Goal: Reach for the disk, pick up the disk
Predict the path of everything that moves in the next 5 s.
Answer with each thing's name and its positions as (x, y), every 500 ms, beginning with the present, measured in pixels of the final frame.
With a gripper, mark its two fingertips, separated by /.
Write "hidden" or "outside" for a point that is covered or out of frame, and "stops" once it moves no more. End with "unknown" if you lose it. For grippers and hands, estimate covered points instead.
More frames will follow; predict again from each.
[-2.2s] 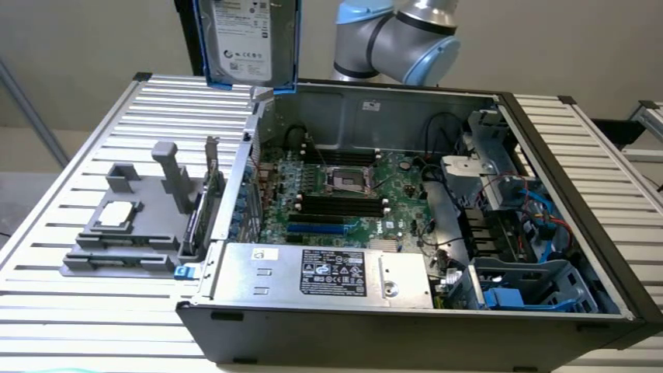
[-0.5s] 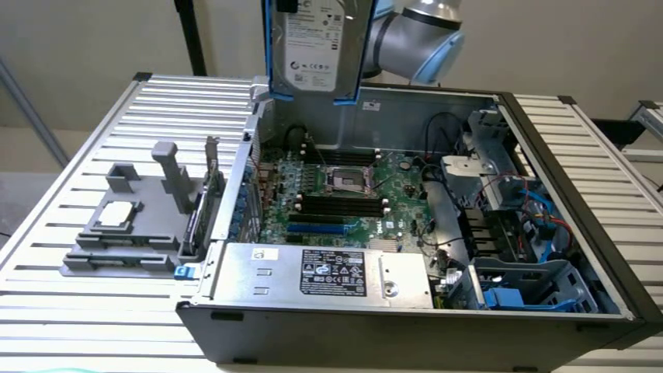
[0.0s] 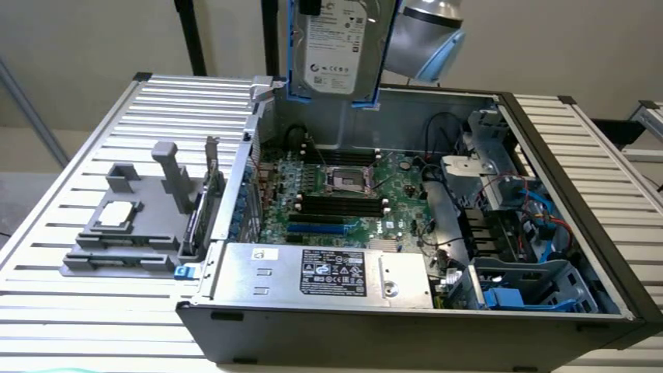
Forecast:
hard drive in blue caddy: (339, 41) (359, 44) (379, 47) (392, 51) (404, 55) (417, 59) (430, 62) (444, 63) (461, 66) (476, 72) (491, 82)
black robot gripper: (310, 15)/(313, 5) (332, 17)/(334, 8) (355, 21)/(356, 10) (367, 26)/(368, 16) (378, 32)/(379, 21) (390, 38)/(390, 27) (402, 44)/(402, 32) (416, 47)/(415, 35) (435, 50)/(434, 38) (451, 56)/(450, 44) (466, 66)/(463, 54)

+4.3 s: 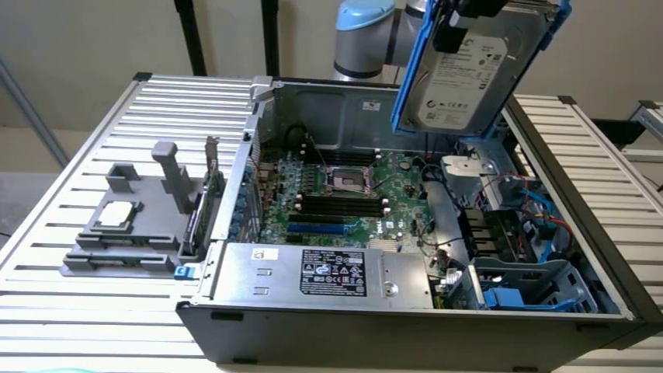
hard drive in blue caddy: (470, 67) (485, 78) (500, 88) (515, 98) (530, 111) (545, 124) (561, 137) (576, 150) (591, 163) (605, 176) (614, 186)
black robot gripper: (445, 52)/(444, 40) (460, 62)/(458, 50) (474, 72)/(471, 60) (489, 82)/(485, 69) (509, 97)/(504, 84) (529, 112)/(522, 99) (548, 127)/(541, 114) (568, 142)/(560, 129) (586, 157)/(577, 143) (602, 171)/(593, 156) (611, 181)/(601, 167)

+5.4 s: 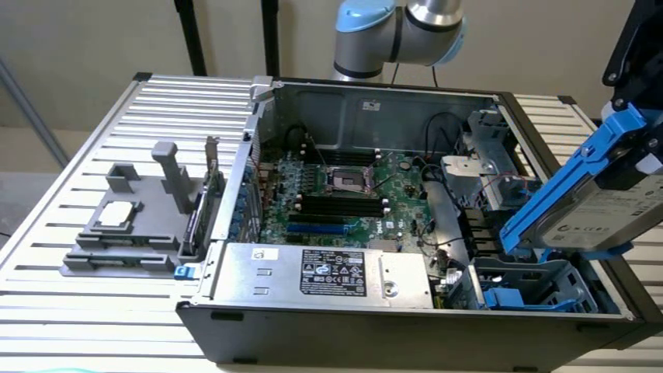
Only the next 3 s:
hard drive in blue caddy: (617, 193) (612, 200) (605, 206) (595, 208) (589, 207) stops
black robot gripper: (614, 188)/(604, 173) (611, 195)/(601, 181) (605, 202)/(595, 188) (597, 206)/(587, 191) (590, 204)/(581, 190) stops

